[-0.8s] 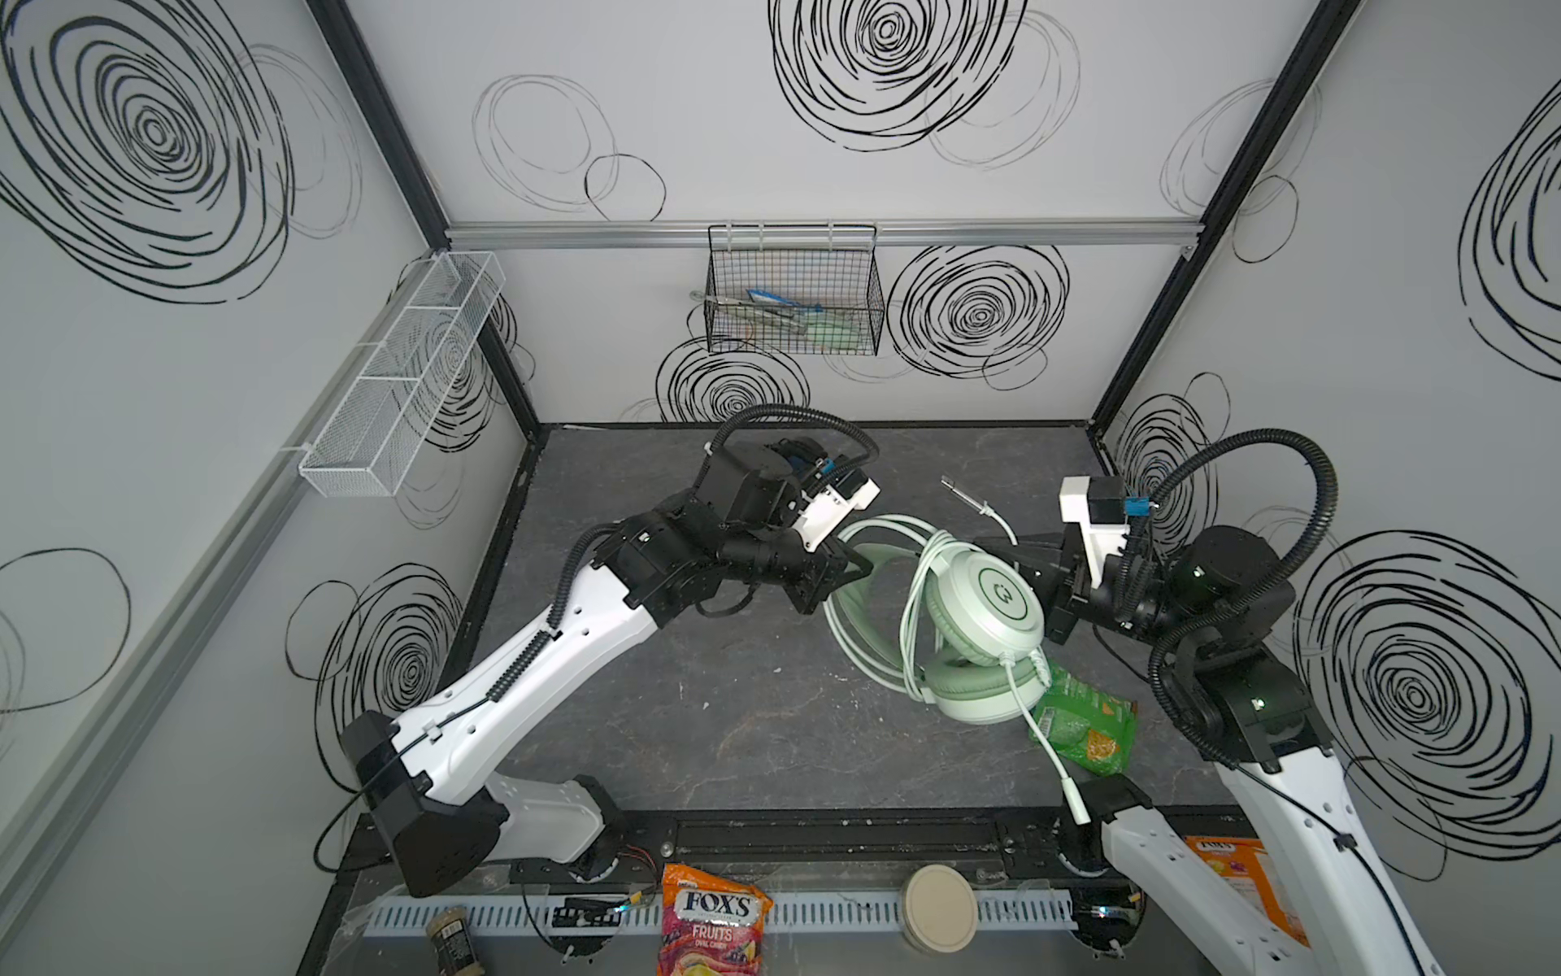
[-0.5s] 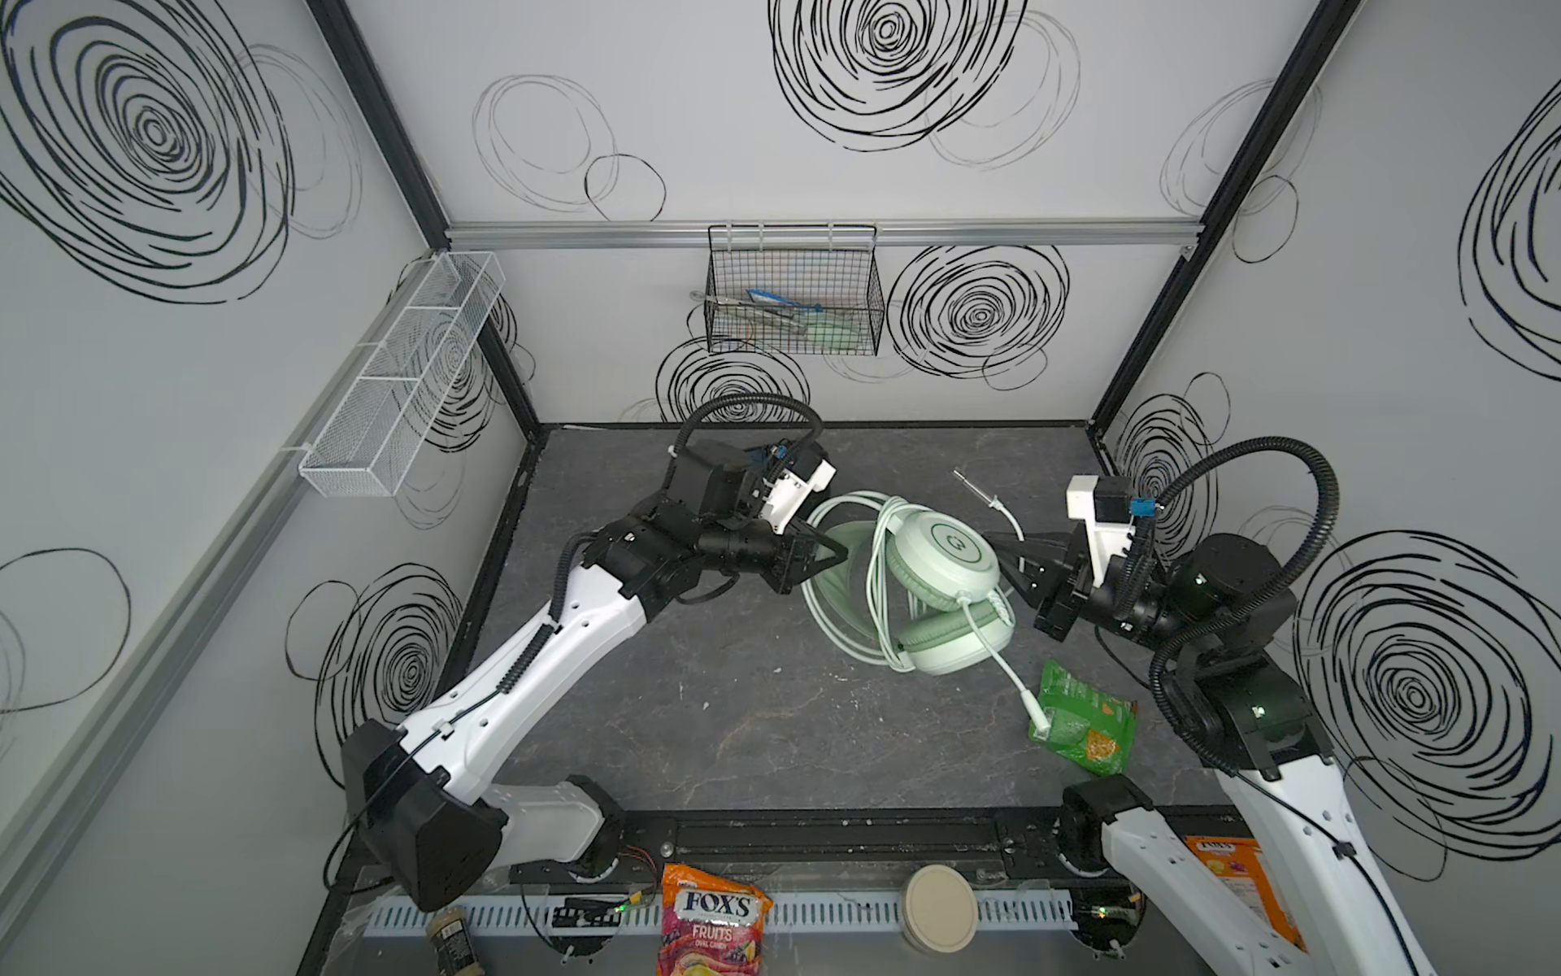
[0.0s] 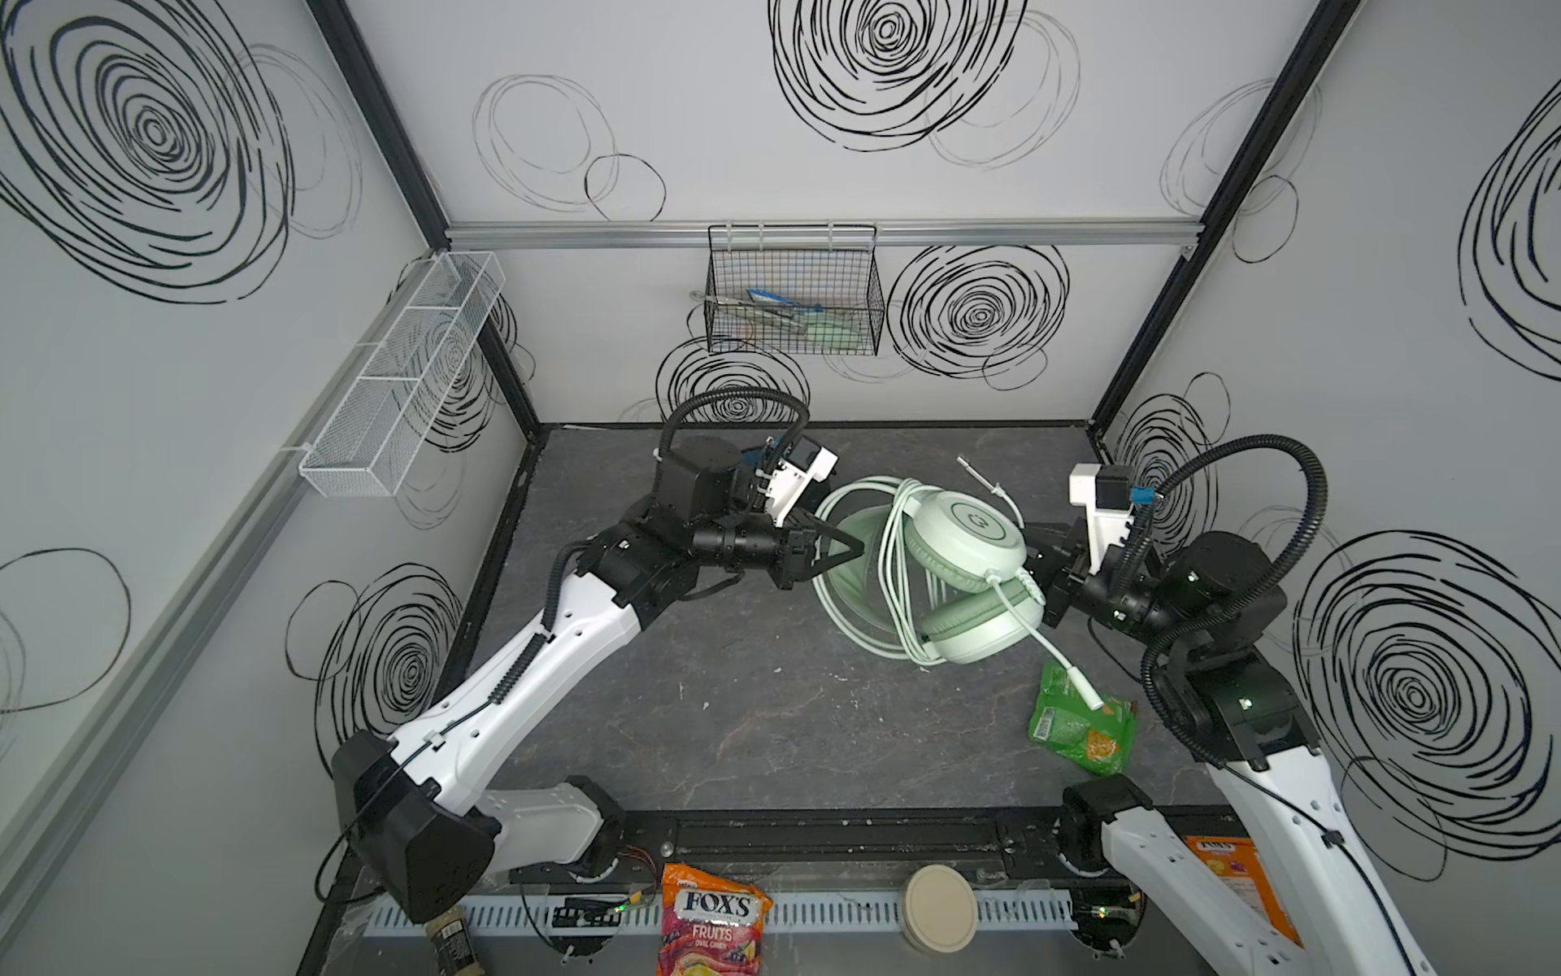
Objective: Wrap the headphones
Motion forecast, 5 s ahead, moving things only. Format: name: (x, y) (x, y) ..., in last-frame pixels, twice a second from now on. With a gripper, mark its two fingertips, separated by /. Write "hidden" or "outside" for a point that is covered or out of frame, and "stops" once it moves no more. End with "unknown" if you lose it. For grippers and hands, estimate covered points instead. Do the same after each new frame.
mint green headphones with cable: (929, 573) (934, 625) (905, 617) (893, 581) (900, 520) (912, 489) stops
robot's left gripper: (862, 550)/(863, 551) (866, 585)/(867, 586) (841, 586)/(842, 587) (831, 551)/(832, 552) (848, 504)/(849, 505) (865, 483)/(866, 483) (869, 483)/(870, 483) (869, 486)/(872, 485) (865, 483)/(879, 482) (850, 482)/(895, 478) (861, 453)/(913, 451)
robot's right gripper: (980, 526)/(981, 526) (979, 513)/(981, 511) (926, 533)/(926, 533) (902, 508)/(903, 508) (913, 454)/(914, 453) (915, 419)/(917, 418) (915, 414)/(920, 412) (911, 412)/(932, 408) (923, 352)/(969, 349) (946, 341)/(1001, 345) (995, 342)/(1057, 354)

